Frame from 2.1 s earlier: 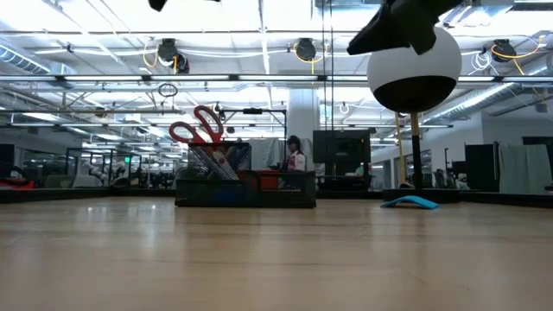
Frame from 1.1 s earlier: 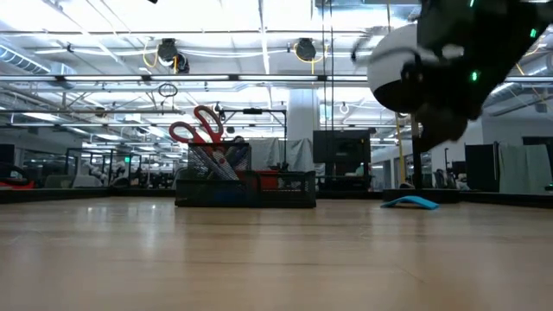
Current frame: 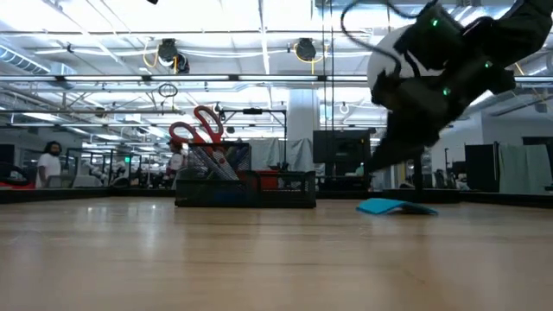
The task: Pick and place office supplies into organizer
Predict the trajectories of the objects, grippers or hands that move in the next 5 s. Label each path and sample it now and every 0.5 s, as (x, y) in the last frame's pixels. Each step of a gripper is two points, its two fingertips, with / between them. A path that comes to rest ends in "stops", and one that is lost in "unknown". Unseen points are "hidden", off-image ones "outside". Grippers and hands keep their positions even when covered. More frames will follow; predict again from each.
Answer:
blue sticky note pad: (395, 206) (395, 206) (385, 208) (358, 212) (330, 212) (306, 211) (293, 209) (293, 207) (300, 207) stops
robot's left gripper: outside outside (198, 12)/outside (210, 107)/(207, 106) (244, 141)/(246, 140) (246, 162)/(249, 164) (248, 159)/(251, 160) (249, 196)/(253, 199) (253, 206)/(257, 210) (254, 206)/(258, 209) (257, 203)/(261, 207)
robot's right gripper: (367, 161)/(368, 165) (383, 174)/(384, 175) (399, 194)/(398, 194) (373, 203)/(371, 205) (360, 196)/(358, 199) (308, 211)/(308, 212) (304, 200)/(303, 201) (298, 183)/(296, 187) (351, 195)/(346, 197) (349, 211)/(341, 206) (352, 210)/(326, 183)

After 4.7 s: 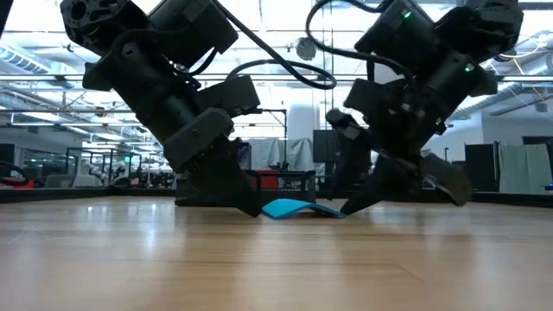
blue sticky note pad: (300, 207) (300, 207) (301, 207) (299, 200) (287, 189) (288, 183) (287, 178) (301, 149) (315, 120) (321, 100) (299, 117)
robot's left gripper: (254, 206)/(258, 209) (261, 200)/(266, 203) (259, 205)/(264, 206) (263, 206)/(269, 207) (266, 204)/(273, 204) (266, 204)/(272, 204) (265, 205)/(271, 205) (256, 210)/(261, 213) (241, 175)/(248, 172) (229, 61)/(234, 46) (202, 33)/(206, 18)
robot's right gripper: (355, 215)/(340, 202) (349, 210)/(320, 179) (341, 220)/(313, 186) (329, 211)/(302, 176) (301, 213)/(279, 175) (299, 223)/(275, 183) (290, 210)/(288, 208) (298, 174)/(298, 174) (311, 121)/(311, 121) (305, 97)/(305, 97) (287, 111)/(287, 111)

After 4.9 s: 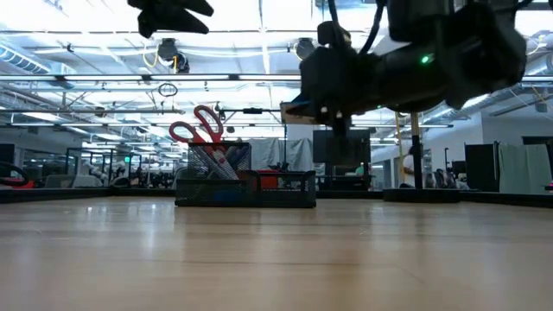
blue sticky note pad: (304, 112) (276, 138) (279, 155) (281, 174) (283, 195) stops
robot's left gripper: (207, 29)/(211, 13) (200, 34)/(204, 20) (200, 32)/(203, 18) (200, 32)/(203, 18) (200, 32)/(203, 18) (200, 32)/(203, 18) (200, 31)/(203, 17) (208, 17)/outside (208, 16)/outside (214, 7)/outside (196, 7)/outside
robot's right gripper: (292, 110)/(292, 110) (266, 135)/(266, 135) (263, 153)/(263, 152) (264, 167)/(264, 155) (268, 155)/(269, 131) (264, 83)/(276, 64) (277, 36)/(293, 28) (277, 34)/(294, 29) outside/(247, 4) outside/(279, 13) outside/(335, 2)

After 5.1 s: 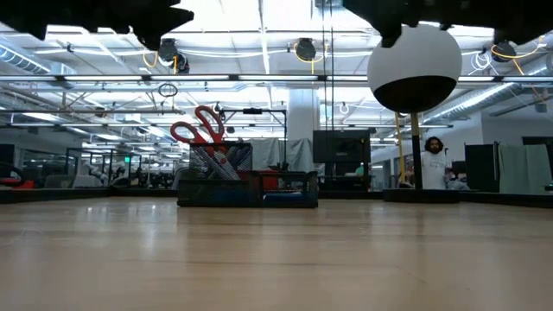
robot's left gripper: (191, 11)/outside outside outside outside outside outside outside (128, 16)/(112, 1) (139, 62)/(129, 52) (137, 77)/(124, 69) (138, 79)/(125, 71)
robot's right gripper: outside outside outside outside outside outside outside outside (441, 49)/(431, 55) (462, 67)/(442, 70) (463, 73)/(442, 74)

